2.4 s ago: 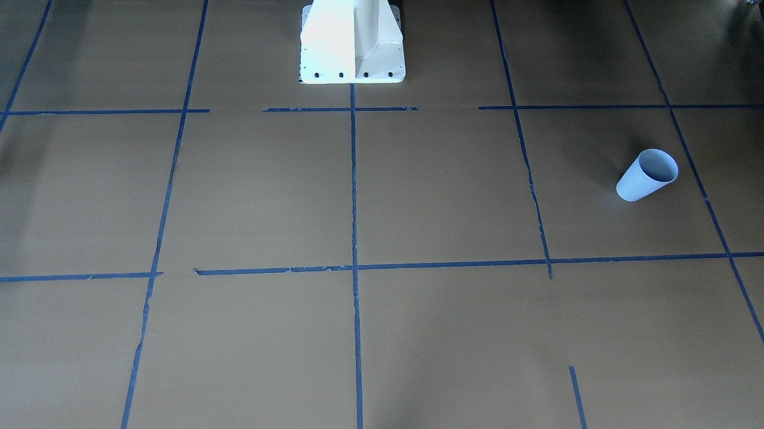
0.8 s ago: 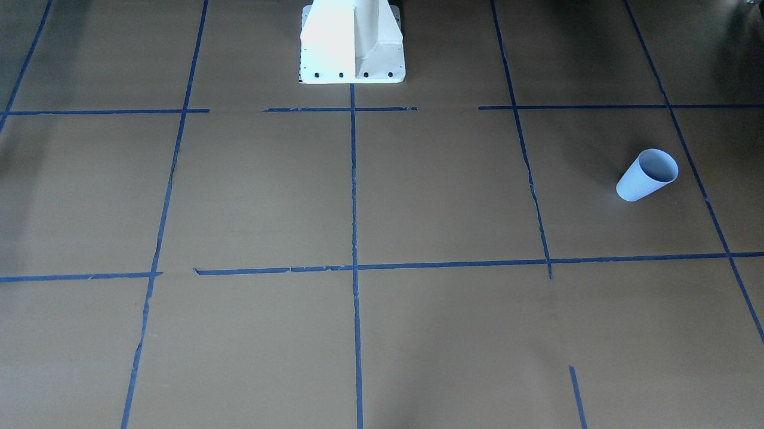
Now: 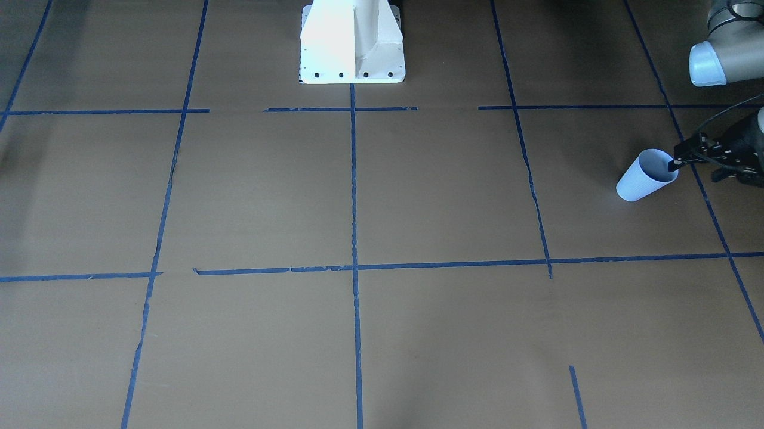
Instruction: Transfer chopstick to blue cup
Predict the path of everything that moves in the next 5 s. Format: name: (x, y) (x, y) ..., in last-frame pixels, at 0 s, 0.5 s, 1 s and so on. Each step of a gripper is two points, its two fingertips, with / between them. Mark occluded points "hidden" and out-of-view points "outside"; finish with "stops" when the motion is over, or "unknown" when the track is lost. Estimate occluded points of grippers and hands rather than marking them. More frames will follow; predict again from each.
blue cup: (647, 175) (647, 175) (626, 177) (558, 182) (480, 178) (401, 173) (354, 171) (358, 173) stops
robot's left gripper: (711, 178)/(671, 168) (688, 171)/(654, 163) (662, 171)/(656, 170) (584, 179)/(582, 179) (431, 159)/(429, 159) (373, 159)/(371, 159) (372, 161)/(369, 161) (385, 159)/(360, 160) (407, 151)/(365, 151) (419, 145)/(377, 144) (423, 145)/(381, 144)

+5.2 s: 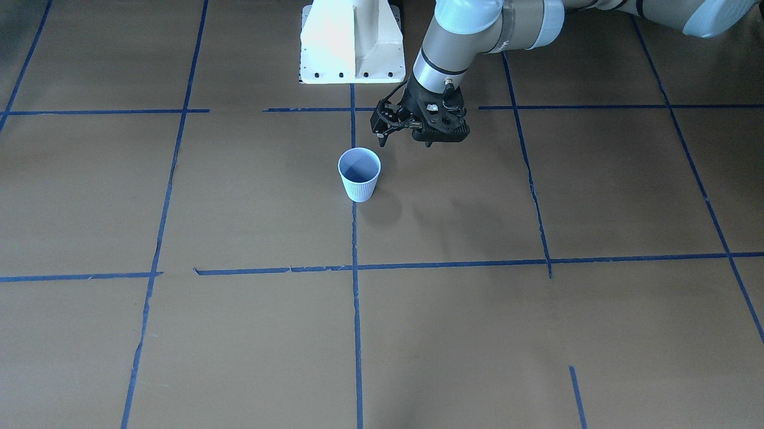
pink chopstick: hidden hidden hidden hidden hidden hidden (234, 148) (271, 152) (308, 156) (328, 161) (334, 167)
robot's left gripper: (424, 144)/(382, 143) (426, 141)/(384, 140) (427, 140)/(385, 138) (427, 140)/(386, 138) (442, 143)/(400, 142) (470, 156)/(426, 155) (483, 165)/(439, 165) stops
robot's right gripper: outside outside outside outside outside outside (229, 154)/(225, 156) (306, 150)/(302, 152) (314, 157)/(310, 159) (314, 157)/(310, 159) (320, 154)/(307, 157)

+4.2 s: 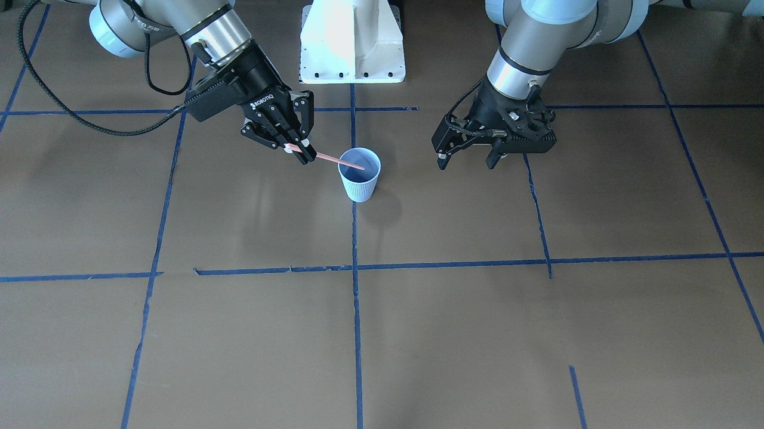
pink chopstick: (325, 157) (331, 164) (337, 170) (341, 175) stops
robot's left gripper: (485, 166)/(441, 167) (485, 166)/(441, 167) (483, 166)/(439, 166) (512, 176)/(466, 174) (624, 187)/(576, 182) outside/(724, 171) outside outside outside outside/(762, 149) outside/(762, 148)
robot's right gripper: (313, 158)/(309, 160) (318, 155)/(314, 156) (326, 148)/(298, 155) (280, 158)/(235, 165) (92, 201)/(38, 211) outside outside outside stops

